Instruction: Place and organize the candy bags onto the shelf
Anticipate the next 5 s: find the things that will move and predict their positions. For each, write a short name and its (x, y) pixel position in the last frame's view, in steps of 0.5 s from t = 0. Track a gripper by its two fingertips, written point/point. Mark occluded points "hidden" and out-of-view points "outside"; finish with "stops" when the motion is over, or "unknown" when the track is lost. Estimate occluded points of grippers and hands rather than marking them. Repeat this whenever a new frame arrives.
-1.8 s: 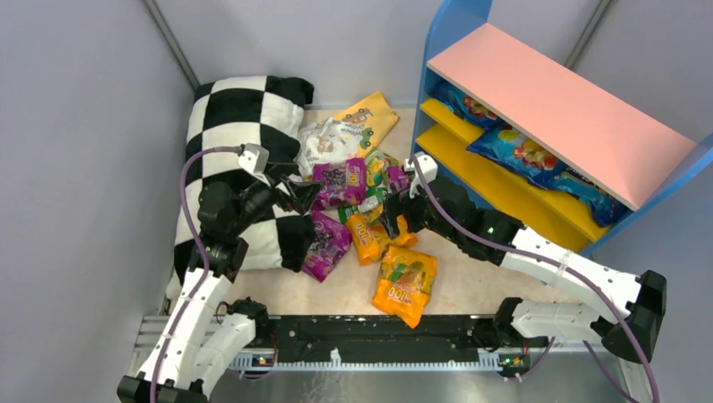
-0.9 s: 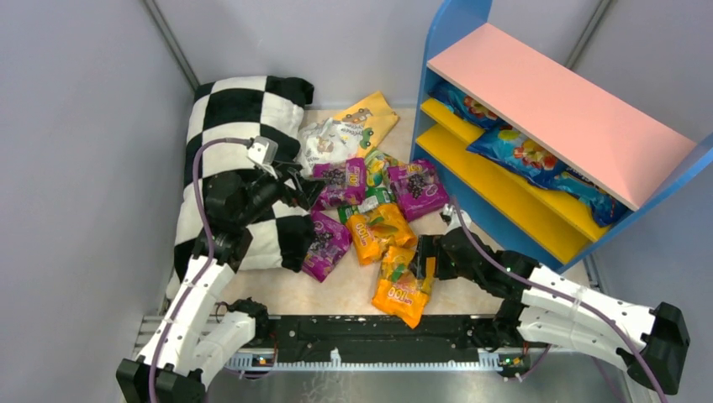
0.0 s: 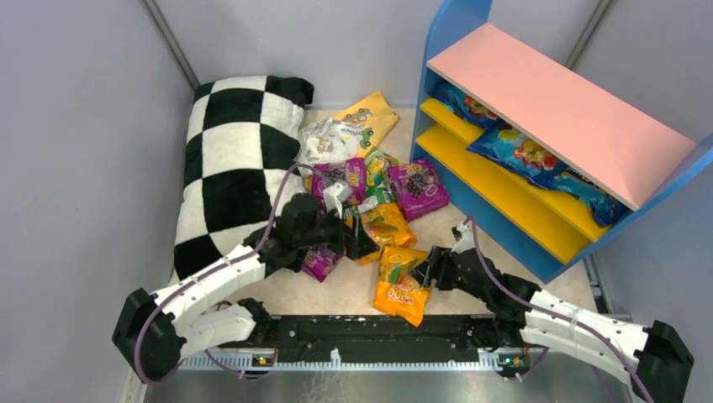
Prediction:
orange mango candy bag: (402, 285) (404, 286) (404, 285) (404, 281) (404, 273) (403, 268) (405, 263) (409, 254) (413, 260) (413, 278) (415, 274)
robot's left gripper: (359, 236)/(379, 246) (378, 278)/(393, 283) (378, 287)/(393, 290) (392, 283)/(392, 283) (390, 268)/(390, 268) (390, 263)/(390, 263) (395, 258)/(395, 258) (403, 255)/(403, 255) (403, 254)/(403, 254) (399, 275)/(399, 275) (402, 269)/(402, 269)
robot's right gripper: (410, 271)/(427, 271) (416, 262)/(424, 262) (409, 271)/(432, 268) (408, 276)/(433, 273) (405, 261)/(423, 270) (411, 257)/(425, 273) (411, 252)/(420, 271) (417, 243)/(420, 257) (426, 238)/(432, 247) (418, 244)/(421, 249) (418, 257)/(422, 261)

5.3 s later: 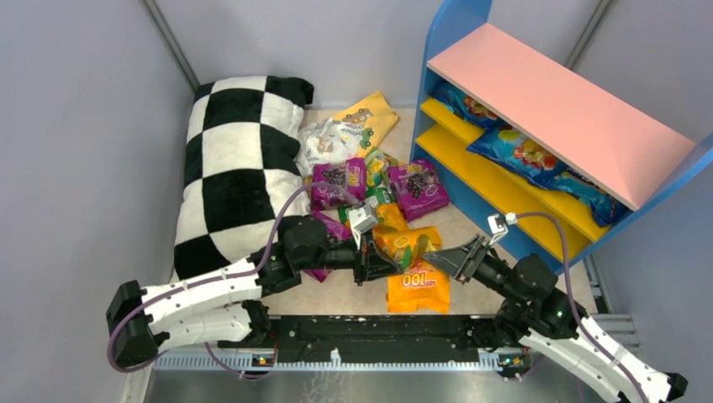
orange mango candy bag: (417, 271) (421, 243) (422, 209) (441, 100) (481, 52) (494, 45) (488, 42) (481, 42) stops
robot's left gripper: (402, 268)/(402, 268) (392, 245)/(404, 265) (330, 163)/(364, 178) (319, 161)/(357, 174) (321, 161)/(359, 176) (323, 162)/(361, 178) (329, 165)/(366, 182) (332, 166)/(368, 183) (332, 167)/(368, 184) (299, 163)/(339, 172) (304, 165)/(344, 174)
robot's right gripper: (423, 254)/(425, 255) (430, 242)/(430, 242) (427, 199)/(428, 199) (442, 91)/(445, 91) (494, 36)/(496, 37) (508, 37)/(509, 39) (503, 35)/(503, 37) (487, 26)/(501, 49) (490, 93)/(523, 87) (384, 227)/(406, 215) (388, 230)/(411, 225)

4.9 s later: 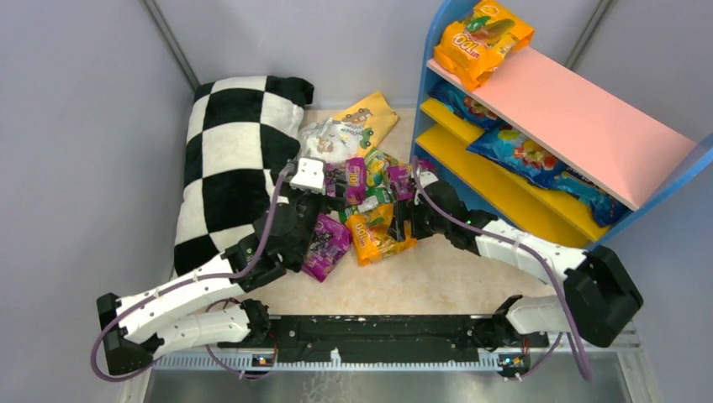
orange mango candy bag: (380, 233) (380, 236) (370, 256) (368, 267) (365, 277) (364, 278) (364, 277) (376, 257) (400, 210) (451, 110) (532, 62)
robot's left gripper: (302, 164)/(341, 172) (312, 164)/(350, 176) (313, 165)/(352, 177) stops
robot's right gripper: (388, 232)/(412, 226) (384, 242)/(402, 236) (365, 266)/(386, 256) (384, 241)/(400, 236) (373, 262)/(395, 259) (375, 279)/(391, 274) (378, 274)/(382, 273) (390, 265)/(391, 265) (411, 220)/(411, 219) (464, 112)/(465, 112) (535, 73)/(537, 73)

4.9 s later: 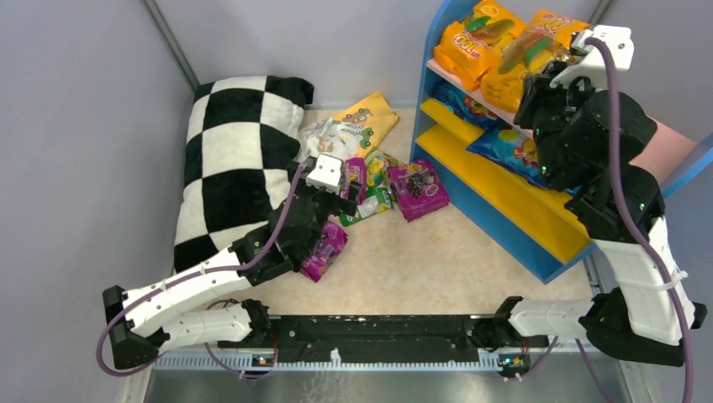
orange mango candy bag: (533, 61) (530, 66) (539, 75) (546, 76) (547, 75) (539, 73) (535, 72) (539, 74) stops
robot's left gripper: (317, 166)/(355, 178) (318, 167)/(356, 179) (319, 167)/(356, 179) (320, 167)/(358, 180) (320, 167)/(358, 179) (322, 168)/(359, 181) (322, 168)/(359, 182) (323, 169)/(360, 182) (314, 166)/(352, 177) (299, 153)/(340, 159) (296, 133)/(340, 137)
robot's right gripper: (533, 75)/(534, 76) (538, 73)/(539, 73) (547, 81)/(548, 81) (544, 83)/(545, 83) (546, 79)/(547, 80) (539, 79)/(540, 79) (536, 79)/(542, 81) (544, 83)/(578, 96) (465, 132)/(487, 106) (365, 207)/(385, 194) (355, 191)/(379, 188)

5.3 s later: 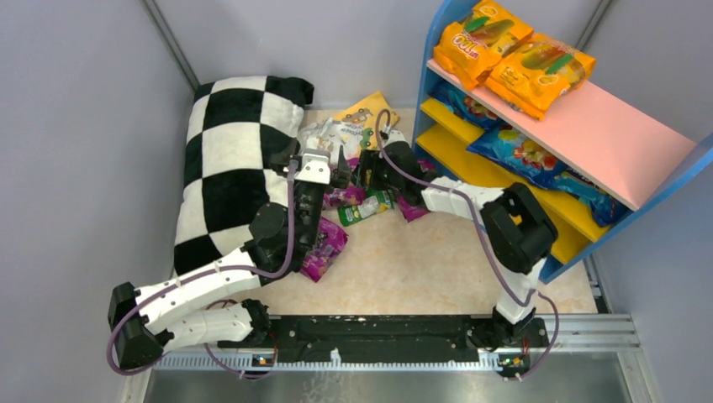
purple grape candy bag: (339, 184) (339, 189) (350, 216) (355, 226) (358, 227) (355, 242) (353, 249) stops
purple grape candy bag: (317, 247) (317, 247) (316, 255) (314, 258) (314, 258) (306, 264) stops
robot's right gripper: (349, 179)/(371, 179) (354, 186)/(354, 186) (365, 220)/(366, 220) (375, 242)/(401, 237) (368, 212)/(387, 205) (368, 240)/(378, 237) (369, 246)/(392, 246) (362, 254)/(381, 256) (369, 261)/(394, 258) (375, 281)/(379, 245) (369, 285)/(357, 259)

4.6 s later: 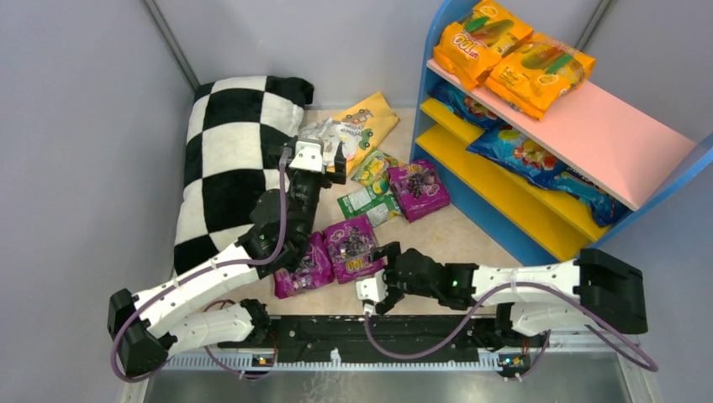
purple grape candy bag: (353, 249) (353, 248) (353, 247) (365, 243) (409, 189) (443, 153) (443, 148) (441, 137) stops
robot's right gripper: (376, 284)/(371, 250) (361, 279)/(350, 256) (353, 260)/(352, 254) (365, 248)/(365, 245) (406, 197)/(407, 195) (439, 154)/(440, 152) (444, 143)/(444, 143) (442, 128)/(442, 128) (433, 137)/(439, 122) (408, 172)/(429, 149) (407, 215)/(436, 198)

